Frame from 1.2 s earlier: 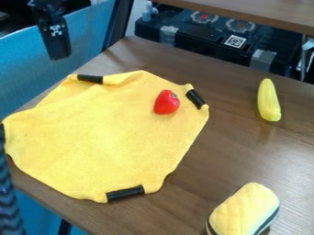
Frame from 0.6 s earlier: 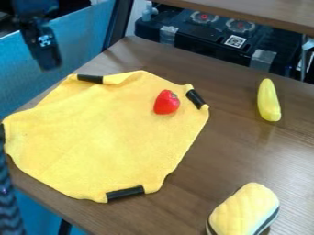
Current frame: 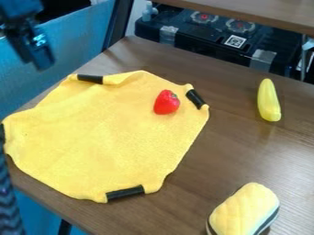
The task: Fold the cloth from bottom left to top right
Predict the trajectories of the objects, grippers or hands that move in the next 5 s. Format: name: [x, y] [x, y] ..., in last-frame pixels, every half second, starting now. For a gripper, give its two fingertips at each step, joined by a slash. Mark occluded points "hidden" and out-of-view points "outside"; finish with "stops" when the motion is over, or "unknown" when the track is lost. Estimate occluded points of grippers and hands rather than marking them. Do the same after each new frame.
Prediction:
yellow cloth with black taped corners: [104, 134] [104, 134] [104, 134] [104, 134] [104, 134] [103, 134] [105, 133] [119, 131] [138, 129] [154, 119] [166, 120]
black robot gripper: [46, 68]/[27, 62] [19, 90]/[0, 87] [14, 110]/[0, 113] [11, 121]/[0, 126] [7, 134]/[0, 140] [5, 139]/[0, 144] [10, 127]/[6, 129] [60, 104]/[55, 105] [133, 85]/[128, 86] [183, 72]/[177, 73] [210, 70]/[198, 73]

